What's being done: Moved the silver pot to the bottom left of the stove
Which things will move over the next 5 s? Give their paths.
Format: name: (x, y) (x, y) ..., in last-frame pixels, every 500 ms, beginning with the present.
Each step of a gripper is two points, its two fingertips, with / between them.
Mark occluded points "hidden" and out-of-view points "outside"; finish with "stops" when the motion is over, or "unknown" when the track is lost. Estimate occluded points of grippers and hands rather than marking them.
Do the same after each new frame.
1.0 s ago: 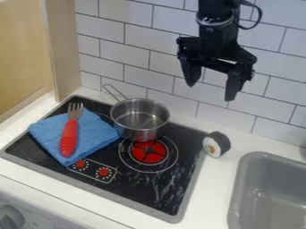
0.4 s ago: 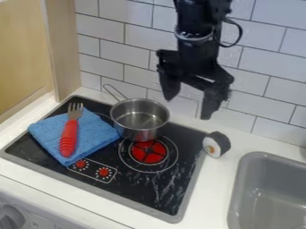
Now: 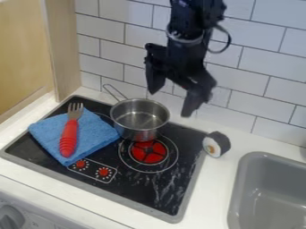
silver pot: (139, 119) (139, 119) (139, 119) (139, 119) (138, 119) (131, 116) (127, 106) (130, 101) (165, 116) (193, 144) (202, 167)
black gripper: (152, 94)/(185, 117) (146, 104)/(176, 128) (139, 115)/(167, 138) (136, 124)/(161, 144) (142, 128)/(157, 141) (147, 131)/(153, 136) (145, 121)/(150, 126) (150, 118)/(155, 122) (187, 139)/(194, 144) (214, 171)/(221, 177) (221, 196)/(228, 203)

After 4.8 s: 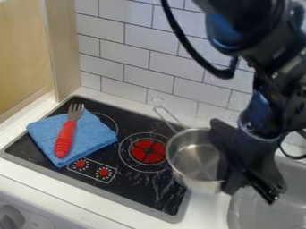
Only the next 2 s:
silver pot: (201, 159) (204, 180) (205, 182) stops
black gripper: (220, 187)/(228, 194) (221, 210)/(228, 217) (219, 213)/(228, 223) (211, 196)/(233, 225) (207, 185)/(237, 226)

